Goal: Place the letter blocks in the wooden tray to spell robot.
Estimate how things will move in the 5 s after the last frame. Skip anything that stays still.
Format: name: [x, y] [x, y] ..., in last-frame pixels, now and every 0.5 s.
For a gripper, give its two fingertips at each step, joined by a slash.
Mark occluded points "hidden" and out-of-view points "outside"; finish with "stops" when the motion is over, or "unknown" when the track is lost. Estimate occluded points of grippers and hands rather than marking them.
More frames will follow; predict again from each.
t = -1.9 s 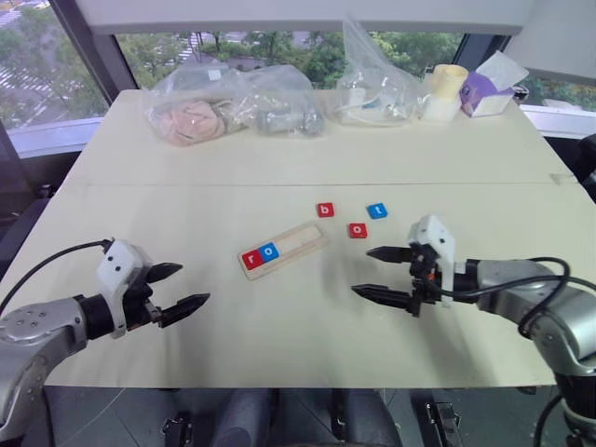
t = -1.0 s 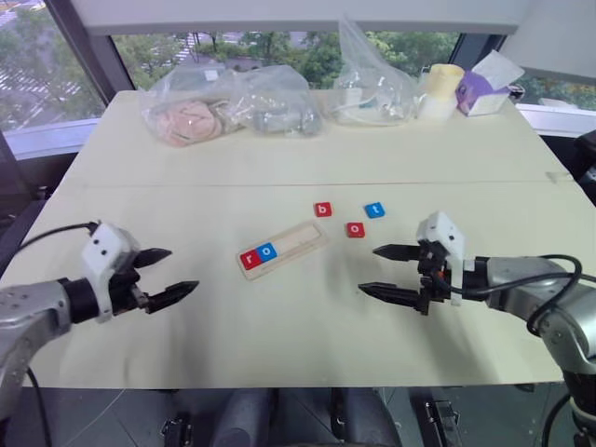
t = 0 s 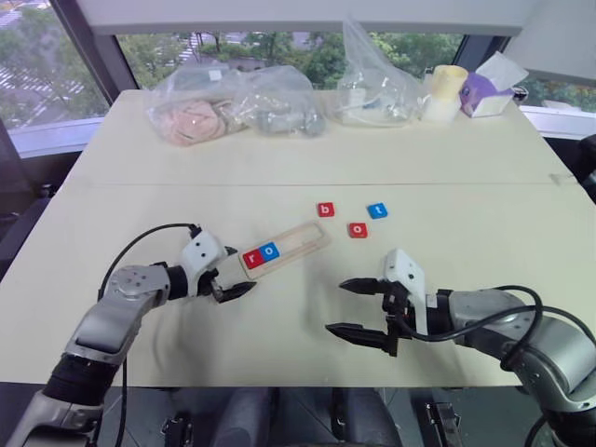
wooden tray: [283, 250] [293, 250] [299, 263] [304, 266] [299, 268] [293, 267] stops
red letter r block: [251, 260] [262, 259] [263, 260] [269, 262] [265, 264] [259, 264] stops
blue letter o block: [269, 251] [277, 252] [281, 259] [287, 262] [283, 264] [277, 264] stops
red letter b block: [326, 210] [334, 212] [332, 212] [331, 212] [323, 211] [316, 210] [311, 208] [358, 200] [370, 251] [376, 273] [376, 273]
red letter o block: [358, 230] [365, 233] [365, 233] [363, 233] [355, 231] hidden hidden [348, 229] stops
blue letter t block: [377, 210] [386, 214] [386, 214] [383, 214] hidden [366, 209] [364, 208] hidden [363, 208] stops
left gripper: [238, 250]/[257, 283] [256, 249]/[272, 277] [262, 246]/[265, 280] [268, 248]/[270, 283] [236, 234]/[244, 269] [212, 207]/[236, 236] [211, 204]/[239, 231] [239, 222]/[262, 254] [254, 230]/[273, 265] [259, 239]/[274, 276] [256, 264]/[264, 310]
right gripper: [338, 285]/[325, 327] [339, 278]/[324, 319] [362, 263]/[344, 297] [360, 254]/[339, 287] [351, 218]/[323, 238] [327, 200]/[297, 217] [316, 203]/[300, 214] [362, 195]/[349, 202] [375, 245]/[360, 253] [390, 262]/[358, 272] [387, 261]/[374, 297]

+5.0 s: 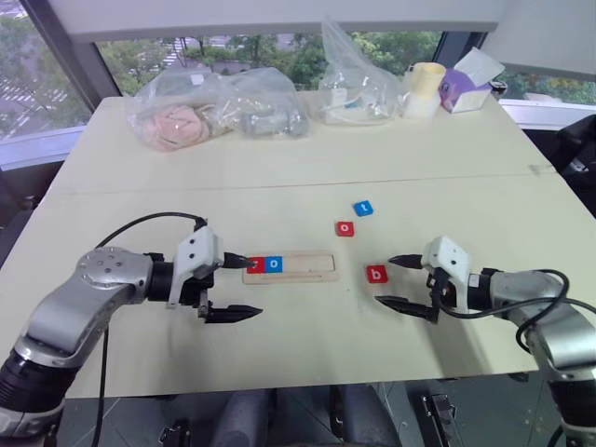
red letter b block: [376, 273] [374, 278] [324, 269] [287, 263] [290, 259] [291, 258] [289, 259] stops
left gripper: [256, 264]/[264, 310] [243, 267]/[252, 310] [226, 260]/[238, 300] [217, 257]/[231, 296] [222, 251]/[236, 290] [226, 248]/[240, 286] [229, 246]/[244, 283] [226, 246]/[241, 283] [240, 220]/[259, 256] [251, 219]/[272, 253] [251, 222]/[270, 257]
right gripper: [387, 261]/[374, 297] [377, 269]/[373, 290] [327, 259]/[325, 279] [290, 252]/[289, 272] [288, 244]/[288, 274] [299, 210]/[290, 245] [299, 209]/[288, 243] [293, 215]/[284, 250] [359, 182]/[323, 194] [350, 212]/[325, 235] [345, 219]/[330, 232]

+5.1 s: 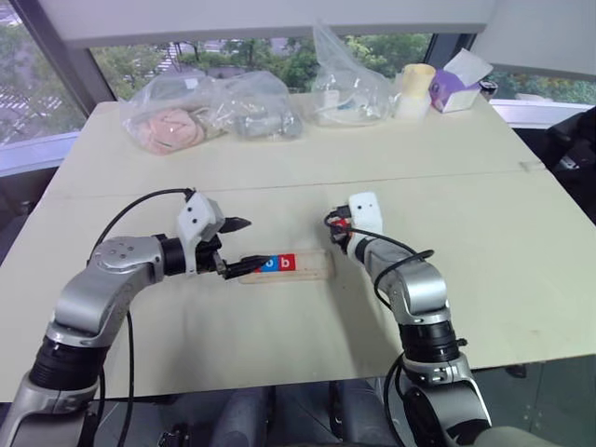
red letter o block: [340, 225] [368, 245] [366, 267] [365, 275] [364, 274] [359, 270] [331, 252] [311, 256] [308, 260] stops
left gripper: [251, 223]/[270, 258] [260, 233]/[276, 271] [264, 233]/[277, 273] [260, 237]/[271, 278] [258, 237]/[268, 279] [255, 236]/[268, 277] [244, 247]/[255, 288] [243, 255]/[255, 297] [245, 255]/[258, 297] [245, 255]/[258, 295] [245, 250]/[258, 290]
right gripper: [345, 221]/[332, 231] [373, 241]/[359, 248] [379, 244]/[356, 255] [388, 229]/[362, 255] [376, 244]/[372, 284] [359, 248]/[358, 280] [332, 241]/[331, 263] [313, 245]/[312, 266] [306, 235]/[305, 268] [321, 215]/[319, 254] [322, 221]/[318, 261]

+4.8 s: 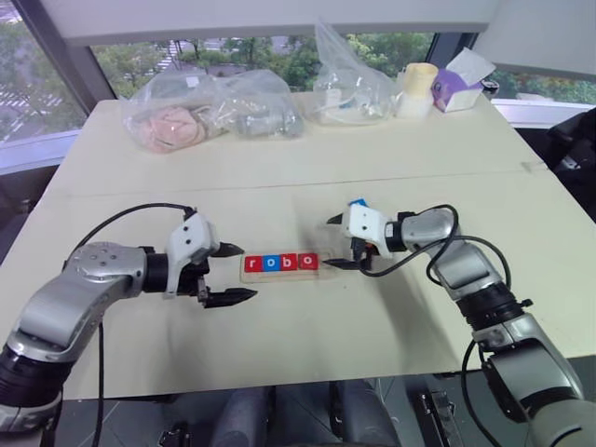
blue letter t block: [359, 207] [359, 207] [360, 206] [362, 205] [364, 202] [366, 230] [367, 257] [371, 270] [371, 270] [370, 269] [345, 255]
left gripper: [245, 251]/[258, 291] [246, 249]/[259, 289] [245, 242]/[258, 282] [243, 235]/[256, 275] [242, 229]/[254, 268] [258, 239]/[269, 280] [273, 249]/[284, 292] [275, 251]/[284, 294] [259, 253]/[269, 296] [252, 255]/[264, 298] [249, 254]/[261, 296]
right gripper: [326, 223]/[322, 262] [317, 220]/[312, 259] [334, 211]/[327, 241] [352, 203]/[342, 223] [367, 196]/[355, 207] [371, 221]/[349, 232] [375, 247]/[344, 256] [408, 218]/[374, 238] [383, 241]/[375, 276] [370, 255]/[374, 283] [346, 246]/[347, 265]

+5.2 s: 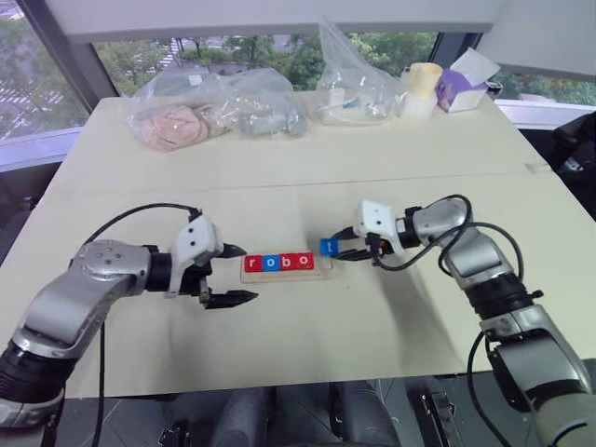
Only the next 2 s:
blue letter t block: [329, 247] [326, 252] [324, 258] stops
right gripper: [331, 237]/[331, 257] [327, 230]/[326, 257] [324, 223]/[322, 258] [333, 214]/[329, 252] [342, 216]/[335, 253]

